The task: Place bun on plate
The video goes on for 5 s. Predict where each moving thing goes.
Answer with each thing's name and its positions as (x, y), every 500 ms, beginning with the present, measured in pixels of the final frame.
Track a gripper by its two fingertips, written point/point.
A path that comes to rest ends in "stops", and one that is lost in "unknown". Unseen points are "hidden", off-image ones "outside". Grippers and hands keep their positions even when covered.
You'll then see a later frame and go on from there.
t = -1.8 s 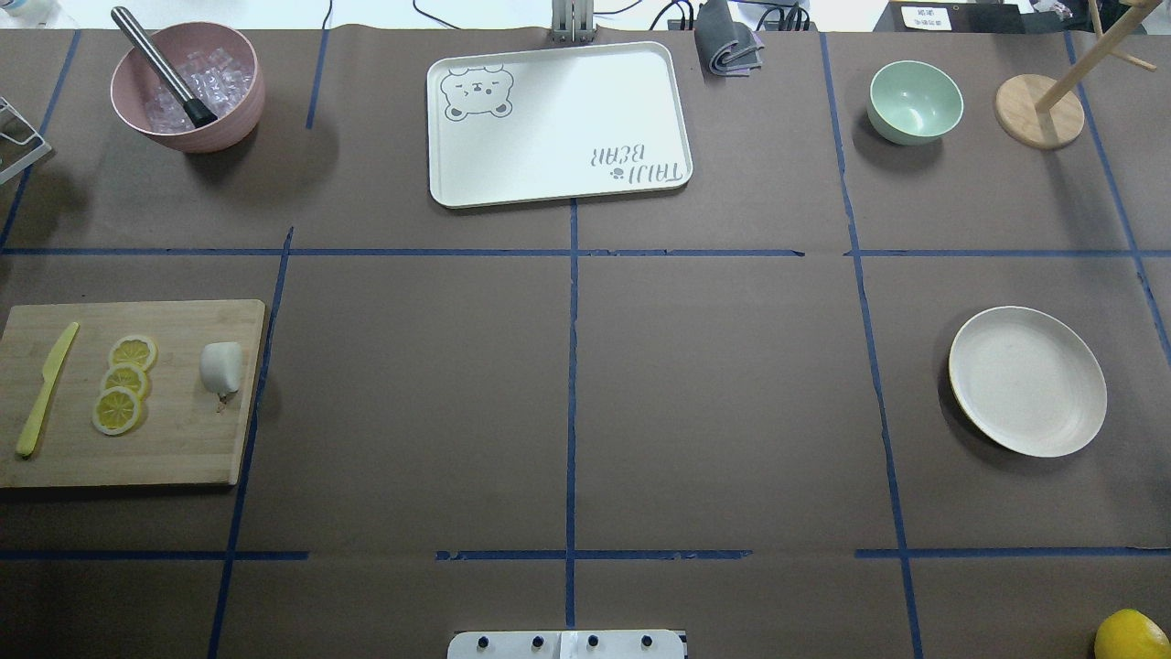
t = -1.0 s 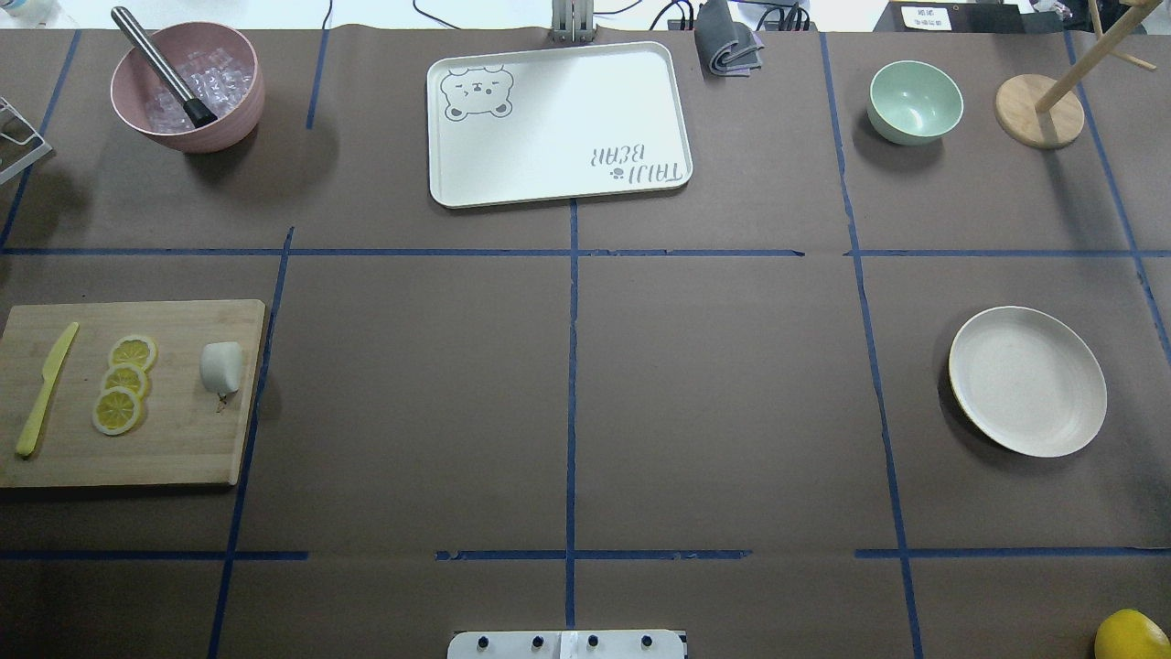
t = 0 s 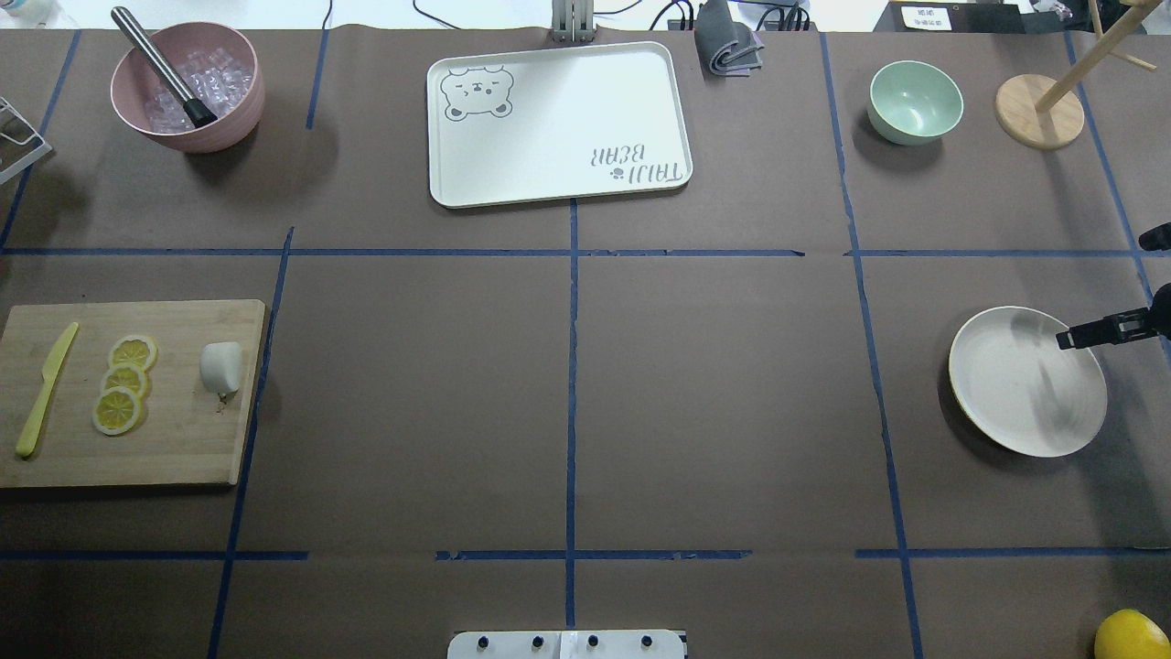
round white plate: (1026, 381) (1026, 381) (1015, 378) (927, 318) (793, 310) (656, 305) (568, 326) (557, 352) stops
robot's right gripper: (1060, 342)/(1113, 331) (1062, 366)/(1097, 360) (1064, 363)/(1070, 362) (994, 311)/(997, 311) (836, 254)/(839, 254) (700, 258)/(704, 259) (630, 334)/(634, 334) (624, 354)/(640, 357) (661, 298)/(726, 301) (809, 218)/(877, 211) (998, 211)/(1064, 193)

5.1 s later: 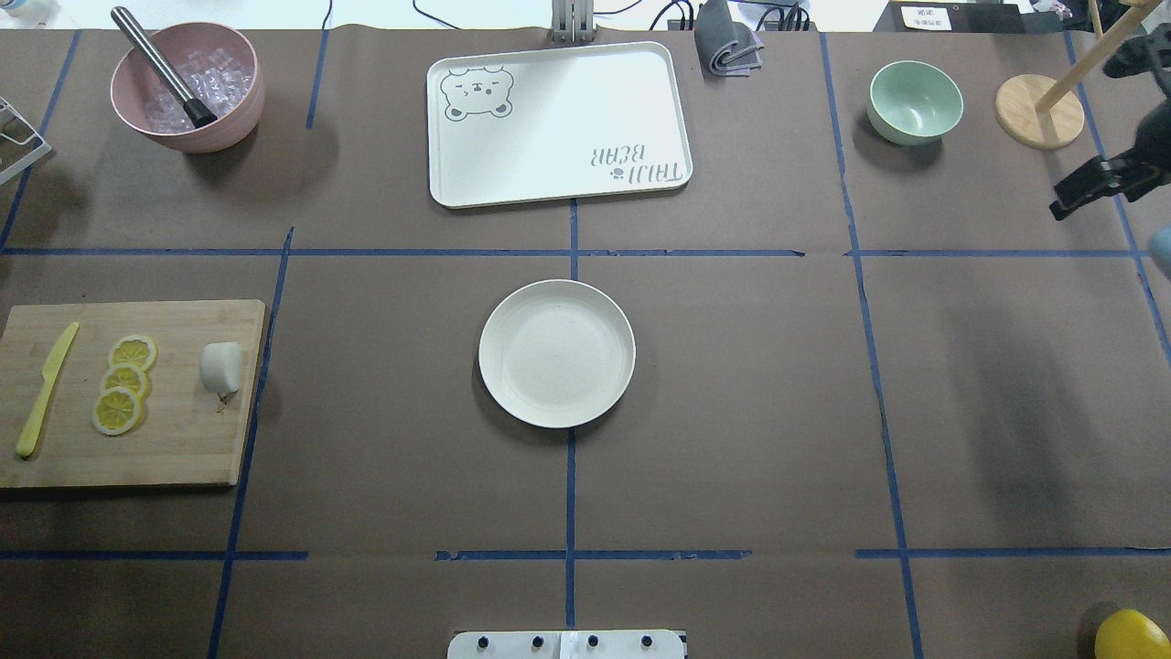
small white bun: (221, 368) (221, 368) (221, 368) (221, 368) (221, 368) (221, 368) (225, 367) (250, 353) (345, 328) (511, 323) (557, 351)
robot's left gripper: outside outside outside/(44, 252) (135, 296)/(208, 298) (178, 334)/(249, 337) (184, 360)/(253, 365) (195, 371)/(243, 374) (242, 361)/(250, 362) (338, 328)/(348, 328) (510, 327)/(523, 324) (552, 355)/(570, 351)
robot's right gripper: (1058, 216)/(1125, 200) outside outside stops

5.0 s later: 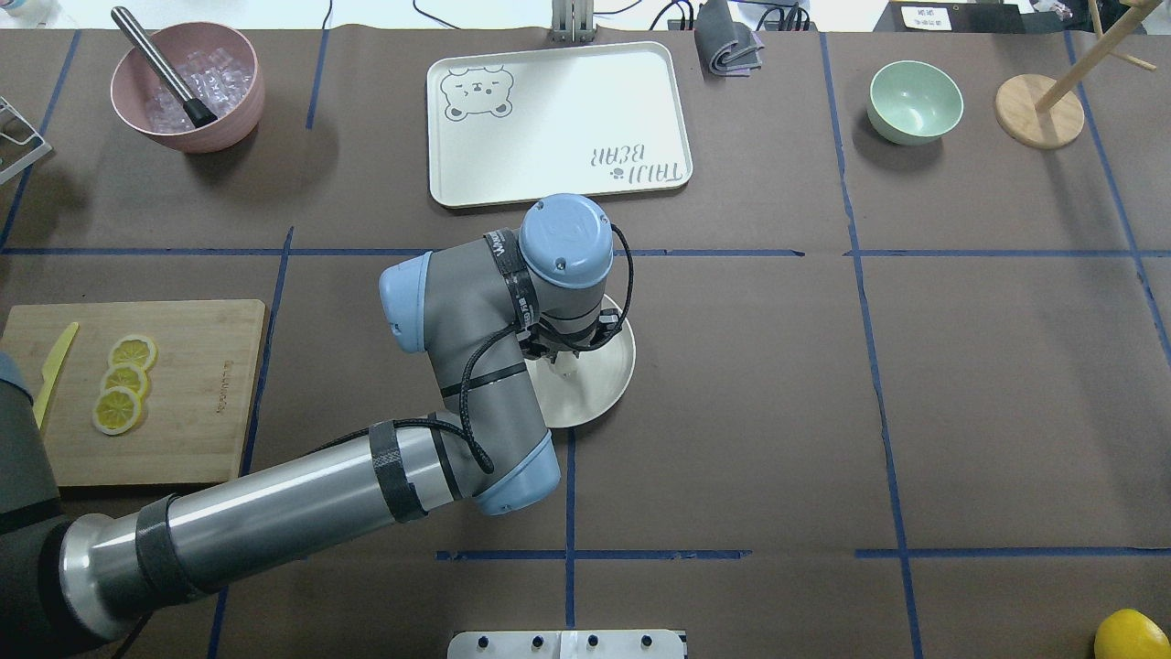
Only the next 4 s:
robot's left gripper: (552, 355)/(570, 352) (540, 362)/(588, 353) (495, 338)/(562, 329) (306, 309)/(376, 314) outside/(55, 273) outside outside outside outside

